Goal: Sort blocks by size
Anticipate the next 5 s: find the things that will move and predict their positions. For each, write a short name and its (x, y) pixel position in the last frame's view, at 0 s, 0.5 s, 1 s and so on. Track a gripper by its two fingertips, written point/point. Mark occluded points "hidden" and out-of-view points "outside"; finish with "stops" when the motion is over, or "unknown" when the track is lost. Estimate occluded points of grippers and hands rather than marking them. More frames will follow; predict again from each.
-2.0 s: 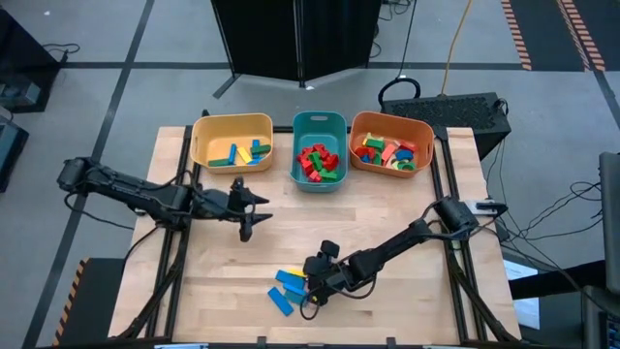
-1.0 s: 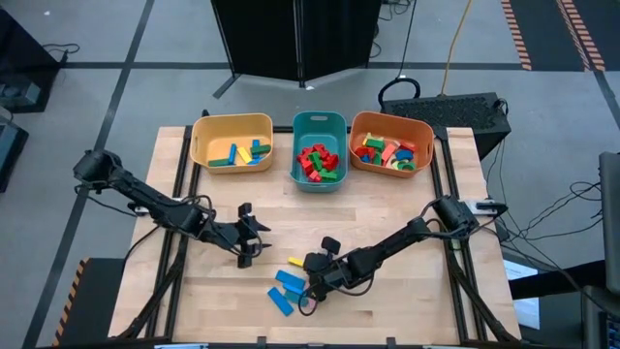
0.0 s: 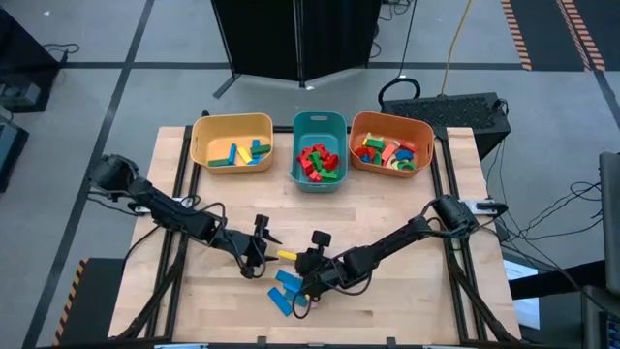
long yellow block: (290, 256) (287, 255) (285, 253) (283, 240) (276, 210) (262, 178) (243, 153) (230, 141) (236, 151) stops
robot's left gripper: (282, 245)/(278, 258) (283, 246)/(280, 257) (281, 252)/(281, 254) (283, 240)/(282, 242) (272, 212)/(273, 214) (261, 175)/(262, 176) (241, 146)/(242, 147) (226, 140)/(230, 141) (236, 148)/(244, 153) (258, 186)/(262, 195) (265, 228)/(266, 238)
robot's right gripper: (297, 258)/(298, 255) (294, 257)/(295, 254) (293, 257)/(294, 253) (298, 250)/(301, 240) (307, 244)/(312, 234) (309, 244)/(314, 233) (310, 244)/(315, 233) (310, 245)/(315, 234) (302, 259)/(306, 248) (303, 286)/(304, 274) (308, 295)/(309, 282)

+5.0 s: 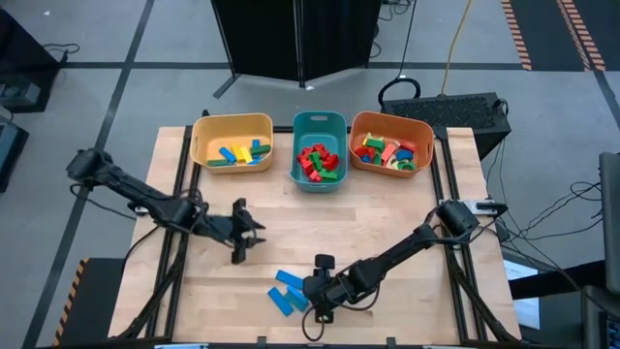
wide blue block: (290, 279) (290, 279) (286, 270) (283, 266) (279, 262) (276, 259) (277, 259) (274, 241) (259, 198) (239, 158) (235, 152)
robot's left gripper: (265, 228)/(266, 238) (271, 249)/(270, 260) (273, 250)/(272, 261) (272, 252)/(270, 265) (272, 251)/(269, 268) (273, 255)/(270, 267) (274, 257)/(272, 265) (273, 243)/(273, 250) (256, 197)/(259, 203) (236, 159)/(241, 164) (230, 152)/(237, 156)
robot's right gripper: (308, 295)/(309, 282) (301, 289)/(302, 276) (298, 274)/(299, 267) (294, 266)/(296, 259) (290, 266)/(292, 259) (288, 263)/(290, 256) (288, 264)/(290, 257) (290, 262)/(294, 248) (298, 255)/(306, 239) (298, 268)/(304, 251) (294, 276)/(299, 259)

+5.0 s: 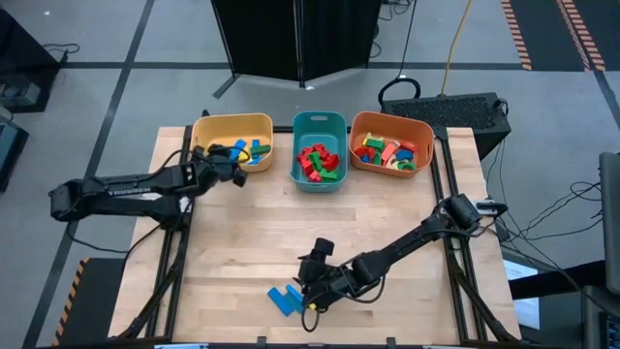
narrow blue block: (295, 294) (295, 294) (296, 294) (300, 290) (300, 275) (301, 261) (297, 257) (295, 254) (294, 255) (294, 255) (293, 249)
long teal block: (294, 302) (294, 302) (293, 302) (290, 295) (294, 282) (298, 269) hidden hidden hidden hidden hidden
robot's left gripper: (230, 152)/(237, 156) (228, 150)/(240, 157) (244, 162)/(254, 172) (250, 174)/(259, 185) (256, 191)/(262, 204) (272, 225)/(272, 242) (283, 238)/(281, 255) (287, 245)/(286, 258) (289, 244)/(288, 256) (289, 249)/(288, 254) (289, 246)/(289, 247)
robot's right gripper: (294, 276)/(299, 259) (293, 286)/(297, 269) (297, 300)/(298, 282) (298, 294)/(299, 281) (300, 281)/(301, 279) (295, 256)/(296, 253) (288, 250)/(289, 247) stops

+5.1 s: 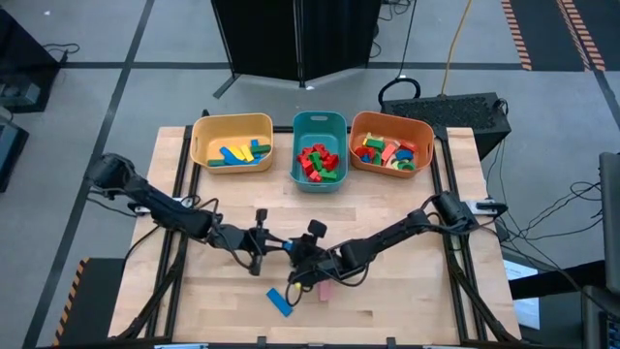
narrow blue block: (293, 247) (276, 201) (257, 178) (237, 155) (227, 153) stops
long teal block: hidden (298, 269) (298, 269) (298, 269) (299, 268) (300, 264) (298, 256) (289, 244) (288, 241) (288, 241) (287, 231)
robot's left gripper: (289, 244)/(288, 245) (270, 203)/(270, 204) (248, 163)/(248, 164) (232, 149)/(233, 149) (226, 146)/(235, 150) (253, 175)/(256, 185) (263, 209)/(264, 217) (278, 222)/(279, 229) (280, 234)/(280, 240) stops
robot's right gripper: (285, 250)/(289, 241) (295, 263)/(302, 248) (295, 273)/(302, 258) (300, 278)/(308, 263) (302, 274)/(307, 264) (305, 268)/(307, 263) (304, 257)/(307, 252) (296, 247)/(298, 242) (290, 242)/(292, 236) stops

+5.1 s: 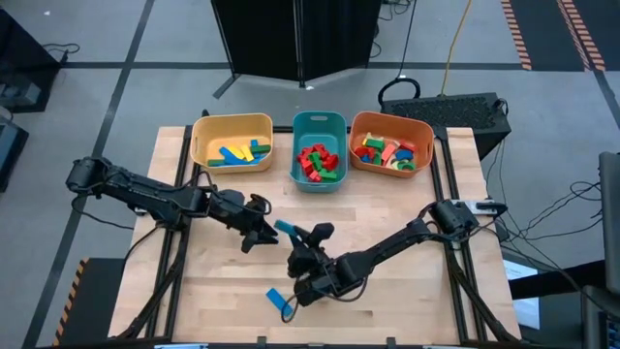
long teal block: (287, 229) (287, 231) (287, 232) (286, 227) (283, 205) hidden hidden (246, 147) stops
wide blue block: (280, 302) (280, 302) (280, 302) (280, 302) (280, 302) (280, 302) (280, 302) (280, 302) (279, 301) (281, 278) (282, 261)
robot's left gripper: (278, 234)/(278, 240) (281, 229)/(281, 236) (282, 230)/(282, 234) (282, 229)/(282, 230) (275, 198)/(275, 199) (245, 166)/(245, 166) (230, 152)/(235, 155) (231, 153)/(239, 159) (235, 156)/(243, 163) (237, 158)/(244, 165) (240, 164)/(247, 172)
robot's right gripper: (293, 233)/(295, 229) (292, 234)/(294, 229) (292, 235)/(294, 230) (291, 237)/(294, 231) (292, 251)/(302, 235) (288, 256)/(299, 238) (276, 283)/(283, 264) (279, 300)/(283, 280) (285, 326)/(279, 306) (284, 302)/(283, 289) (286, 272)/(287, 258)

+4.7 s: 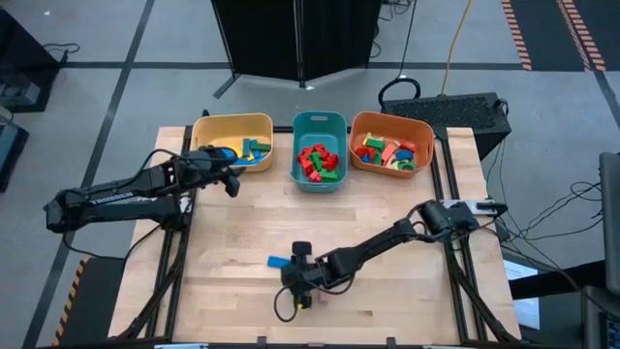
wide blue block: (282, 264) (283, 259) (282, 258) (281, 258) (280, 257) (277, 254) (275, 252) (274, 251) (272, 250) (272, 250) (263, 204)
robot's left gripper: (238, 160)/(245, 167) (243, 169)/(248, 178) (250, 196)/(251, 208) (255, 226)/(252, 239) (261, 242)/(257, 255) (267, 242)/(263, 258) (270, 241)/(266, 260) (270, 244)/(267, 257) (270, 244)/(267, 256) (270, 246)/(268, 253) (259, 205)/(261, 211)
robot's right gripper: (285, 282)/(286, 269) (287, 272)/(288, 254) (288, 270)/(291, 253) (289, 265)/(290, 258) (285, 259)/(286, 251) (283, 255)/(285, 247) (281, 255)/(283, 248) (281, 255)/(282, 247) (279, 254)/(281, 246) (279, 255)/(281, 246) (297, 239)/(304, 224)

